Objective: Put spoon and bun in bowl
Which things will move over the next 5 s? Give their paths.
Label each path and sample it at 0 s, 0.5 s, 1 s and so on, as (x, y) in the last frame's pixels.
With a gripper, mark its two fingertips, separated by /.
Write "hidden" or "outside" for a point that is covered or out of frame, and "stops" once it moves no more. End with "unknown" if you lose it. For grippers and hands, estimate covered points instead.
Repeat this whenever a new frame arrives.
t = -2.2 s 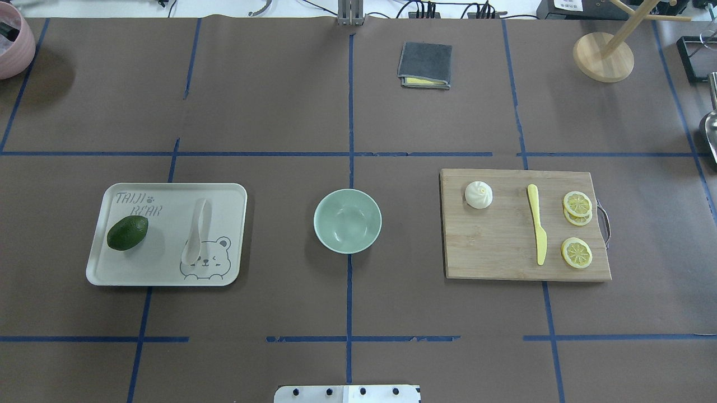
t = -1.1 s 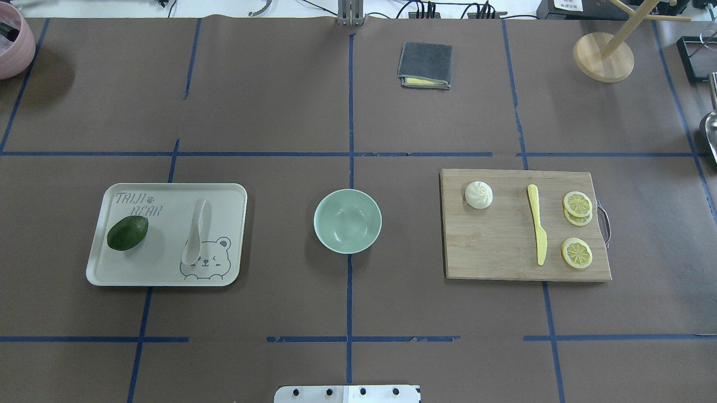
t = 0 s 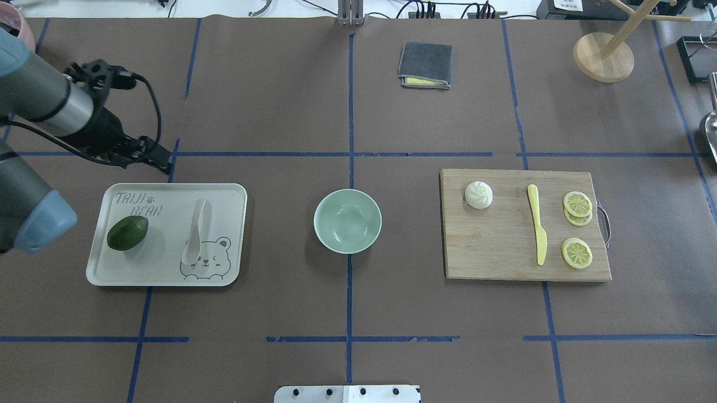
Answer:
white soup spoon: (196, 233) (196, 233) (196, 233) (196, 233) (194, 234) (190, 236) (207, 233) (279, 226) (308, 219) (336, 212) (347, 212)
robot's left gripper: (127, 166)/(167, 172) (170, 204)/(205, 210) (179, 216)/(209, 222) (183, 219)/(209, 223) (187, 220)/(207, 223) (192, 221)/(202, 223) (203, 218)/(210, 218) (284, 207)/(291, 206) (337, 199)/(344, 198) (339, 196)/(346, 195) (319, 194)/(343, 191)
robot's right gripper: outside outside outside outside outside outside outside outside (714, 179)/outside (670, 175)/(707, 169) (588, 182)/(627, 181)

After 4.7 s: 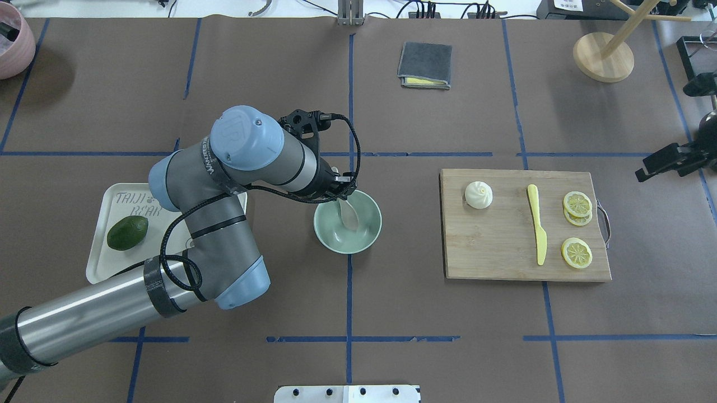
white steamed bun: (478, 195) (478, 195) (478, 195) (478, 195) (478, 195) (478, 195) (478, 196) (468, 191) (427, 189) (377, 207) (357, 225)
robot's left gripper: (334, 196)/(343, 195) (307, 191)/(334, 188) (272, 179)/(299, 175) (257, 179)/(284, 175) (255, 179)/(283, 175) (255, 179)/(282, 175) (255, 180)/(282, 175) (242, 176)/(269, 171) (177, 155)/(205, 151) (127, 145)/(157, 145) (124, 146)/(155, 146)
robot's right gripper: (638, 178)/(677, 173) (551, 184)/(591, 183) (486, 185)/(525, 185) (473, 194)/(512, 192) (465, 192)/(504, 192) (462, 196)/(499, 196) (465, 196)/(490, 196) (463, 190)/(472, 190) (418, 186)/(427, 188) (368, 202)/(380, 206) (347, 212)/(372, 219)

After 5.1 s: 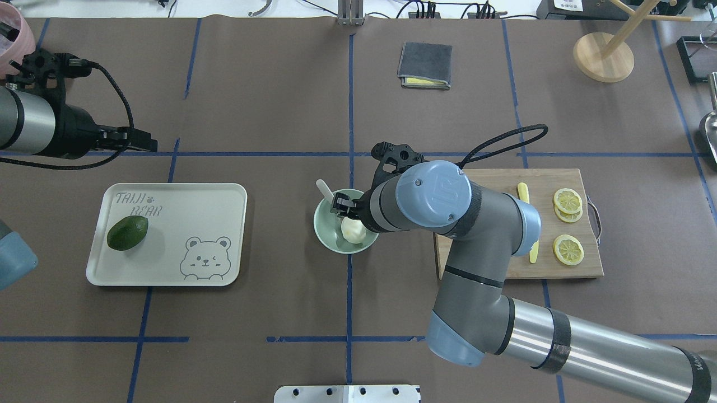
white steamed bun: (353, 229) (338, 238) stops
robot's left gripper: (124, 146)/(155, 147) (110, 143)/(142, 149) (31, 119)/(61, 132) outside outside outside outside outside outside outside outside
robot's right gripper: (344, 212)/(373, 221) (366, 208)/(407, 220) (497, 185)/(538, 192) (640, 182)/(682, 179) outside outside outside outside stops

